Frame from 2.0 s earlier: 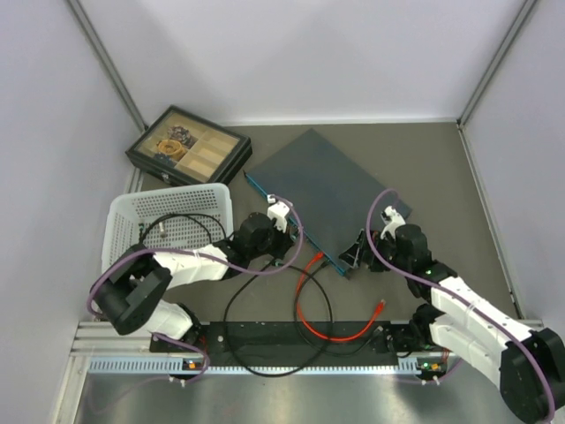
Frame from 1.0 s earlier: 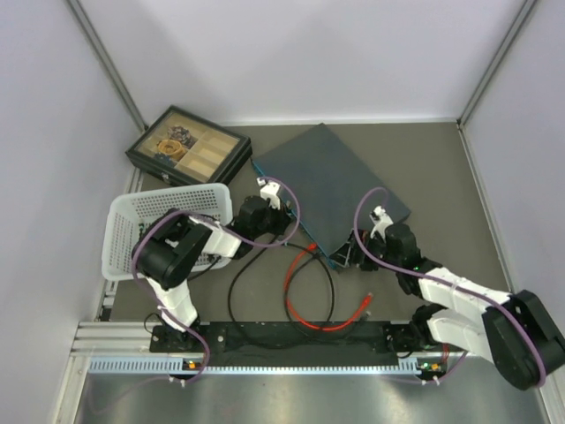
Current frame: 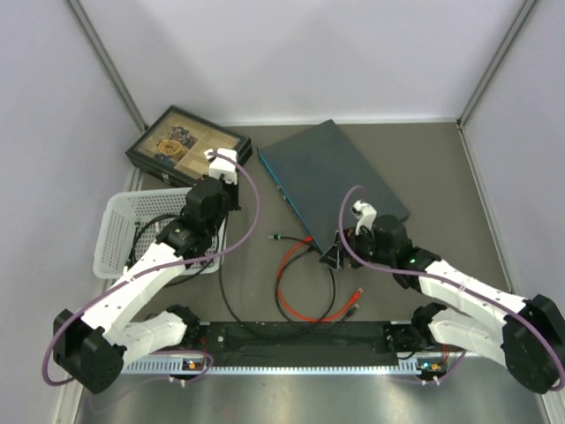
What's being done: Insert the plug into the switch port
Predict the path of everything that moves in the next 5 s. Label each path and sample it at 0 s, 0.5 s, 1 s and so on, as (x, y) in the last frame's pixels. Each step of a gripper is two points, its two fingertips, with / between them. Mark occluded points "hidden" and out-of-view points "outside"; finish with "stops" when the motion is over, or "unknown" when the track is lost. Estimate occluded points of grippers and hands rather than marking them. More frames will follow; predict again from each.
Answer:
long black cable: (274, 283) (267, 283) (291, 279) (314, 277) (325, 296) (297, 316) stops
robot's left gripper: (235, 182)/(235, 182) (248, 193)/(248, 193) (257, 201)/(257, 201) (291, 227)/(291, 227) (308, 250)/(308, 250) (304, 266)/(304, 266) (303, 268)/(303, 268) (305, 265)/(305, 265) stops
robot's right gripper: (321, 258)/(338, 252) (318, 279)/(327, 275) (316, 278)/(316, 278) (384, 266)/(384, 266) (405, 257)/(419, 276) (375, 239)/(403, 248) (332, 243)/(349, 236) (334, 238)/(351, 231) (377, 206)/(405, 212) (382, 199)/(406, 208) (376, 192)/(400, 200)

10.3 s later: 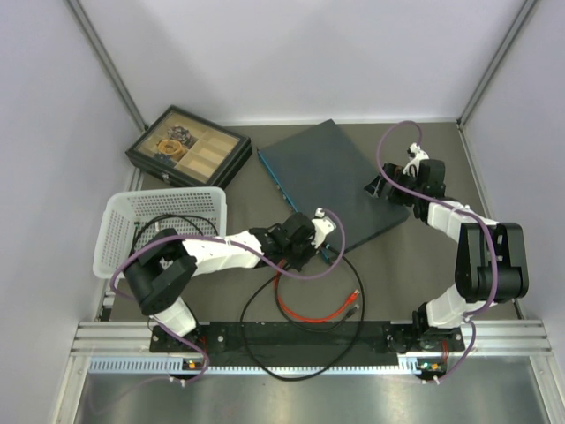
robot's left gripper: (308, 260)/(308, 260) (308, 262)/(308, 262) (307, 258)/(307, 258) (308, 257)/(308, 257) (311, 253)/(314, 256) (306, 214)/(323, 230) (255, 194)/(286, 203) (196, 207)/(227, 203) (176, 219)/(207, 213) (169, 218)/(201, 210) (169, 218)/(202, 210)
robot's right gripper: (366, 189)/(388, 194) (366, 188)/(387, 194) (365, 187)/(386, 192) (365, 187)/(386, 192) (365, 187)/(386, 192) (369, 192)/(391, 198) (372, 195)/(396, 200) (347, 205)/(371, 205) (343, 205)/(366, 204) (360, 200)/(387, 202) (366, 198)/(395, 201)

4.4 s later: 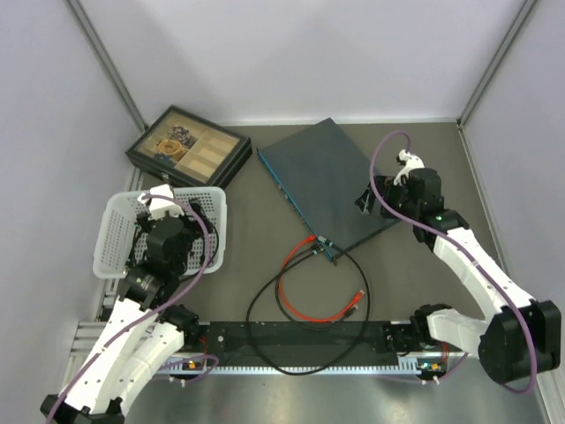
small silver plug module: hidden hidden hidden hidden (162, 226) (164, 227) hidden hidden hidden hidden (305, 226)
robot's left gripper: (169, 219)/(201, 210) (169, 218)/(202, 210) (167, 226)/(196, 216) (152, 231)/(167, 221) (155, 225)/(162, 219) (160, 220)/(162, 219) (159, 203)/(162, 202) (235, 198)/(238, 198) (290, 226)/(291, 228) (305, 225)/(306, 228) (308, 225)/(309, 228)
robot's right gripper: (357, 202)/(383, 204) (366, 199)/(395, 201) (356, 200)/(383, 200) (348, 199)/(373, 198) (348, 199)/(373, 198) (349, 198)/(373, 197) (349, 196)/(374, 194) (328, 211)/(347, 206) (313, 206)/(325, 205) (311, 218)/(315, 220) (308, 221)/(309, 223)

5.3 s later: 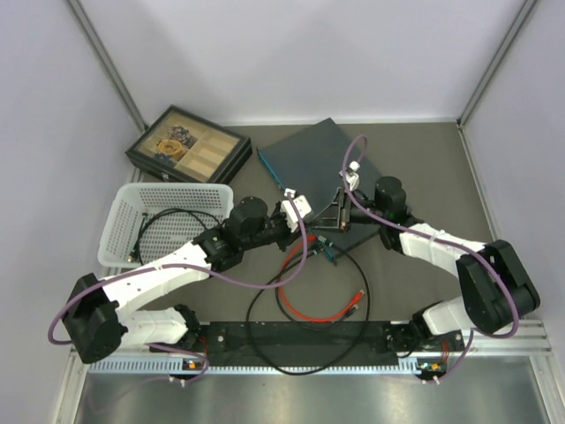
small silver plug module: (305, 226) (302, 229) (300, 233) (299, 235) (302, 238) (302, 238) (302, 237) (301, 236) (301, 234) (297, 234) (291, 235)
robot's left gripper: (308, 226)/(310, 228) (306, 223)/(310, 230) (283, 218)/(298, 242) (280, 227)/(290, 243) (291, 233)/(297, 246) (293, 236)/(300, 253) (297, 234)/(303, 247) (300, 234)/(305, 246) (298, 235)/(301, 239) (297, 233)/(299, 236) (290, 235)/(292, 237)
robot's right gripper: (307, 224)/(308, 225) (306, 224)/(306, 224) (307, 226)/(307, 226) (307, 227)/(307, 227) (308, 227)/(308, 227) (308, 227)/(308, 227) (308, 227)/(308, 227) (308, 227)/(308, 227) (309, 226)/(309, 226) (309, 223)/(311, 225) (345, 180)/(360, 188)

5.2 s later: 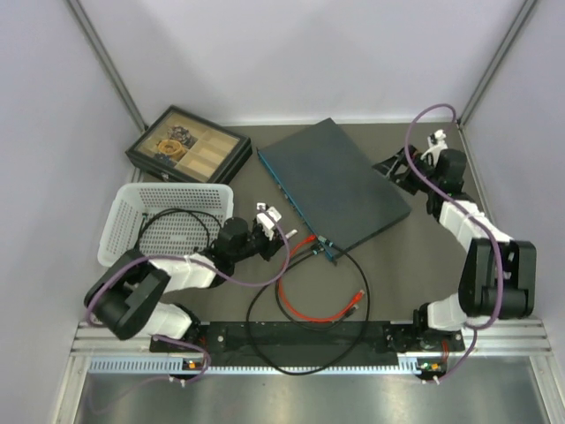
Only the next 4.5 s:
small silver plug module: (289, 235) (295, 232) (301, 228) (301, 227) (302, 227) (303, 227) (304, 228) (304, 227) (304, 226) (307, 220)
robot's left gripper: (286, 237)/(288, 239) (296, 233)/(298, 236) (298, 230)/(300, 233) (299, 230)/(300, 233) (299, 228)/(301, 231) (301, 228)/(302, 231) (302, 229)/(304, 232) (303, 227)/(305, 230) (305, 224)/(306, 227) (308, 220)/(309, 223)
robot's right gripper: (373, 167)/(390, 177) (385, 152)/(403, 162) (375, 160)/(390, 170) (371, 163)/(386, 172) (370, 164)/(385, 173) (370, 164)/(384, 173) (368, 168)/(381, 178) stops

